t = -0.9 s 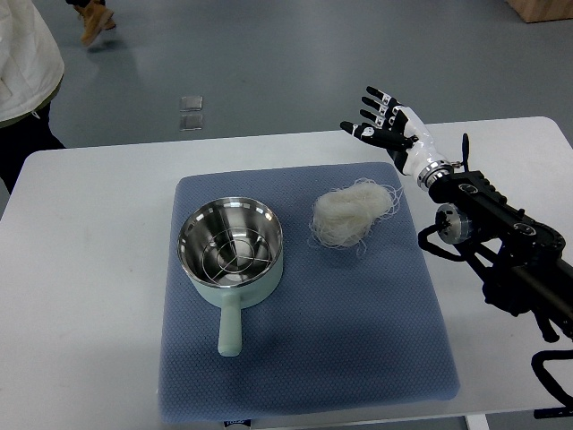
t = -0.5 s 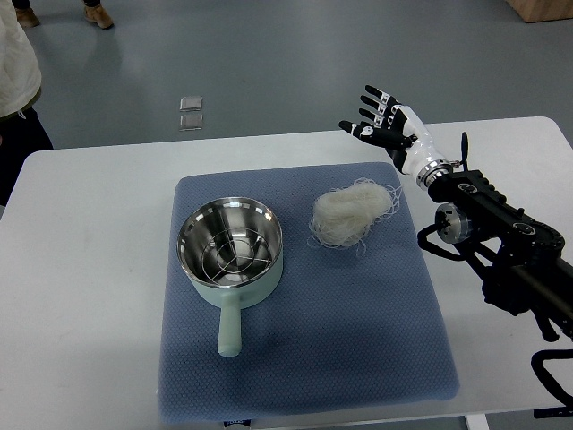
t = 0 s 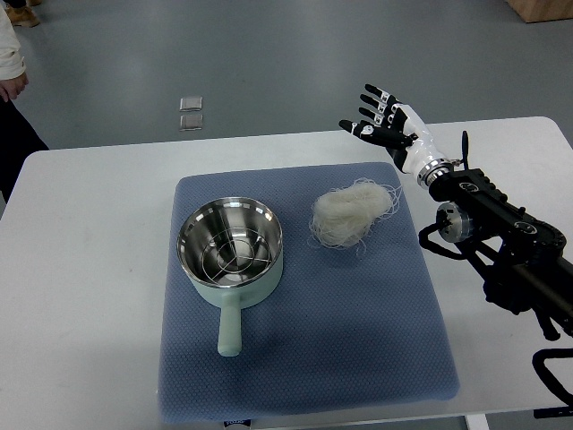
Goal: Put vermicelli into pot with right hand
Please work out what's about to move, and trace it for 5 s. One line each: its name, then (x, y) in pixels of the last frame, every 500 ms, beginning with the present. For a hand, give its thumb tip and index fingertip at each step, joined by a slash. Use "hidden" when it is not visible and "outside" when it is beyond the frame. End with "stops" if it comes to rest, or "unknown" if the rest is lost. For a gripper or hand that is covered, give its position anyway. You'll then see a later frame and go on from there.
white vermicelli bundle: (351, 212) (351, 212) (351, 212) (351, 212) (351, 212) (351, 213) (349, 214) (348, 208) (323, 176) (222, 199) (211, 216)
right robot hand: (340, 124)/(365, 86) (338, 115)/(364, 76) (335, 115)/(360, 75) (327, 138)/(338, 90) (326, 202)/(290, 146) (357, 227)/(307, 187) (356, 230)/(314, 200) (357, 224)/(323, 198) (333, 187)/(303, 149) (233, 210)/(191, 169) (238, 181)/(199, 130)

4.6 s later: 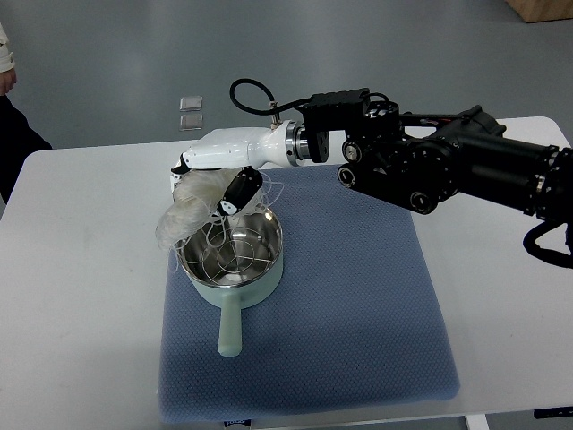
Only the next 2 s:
white vermicelli bundle: (206, 202) (212, 218) (217, 234) (221, 245) (221, 245)
right robot hand: (218, 213)/(173, 172) (242, 175)/(204, 122) (266, 136)/(235, 73) (301, 110)/(286, 47) (355, 107)/(373, 64)

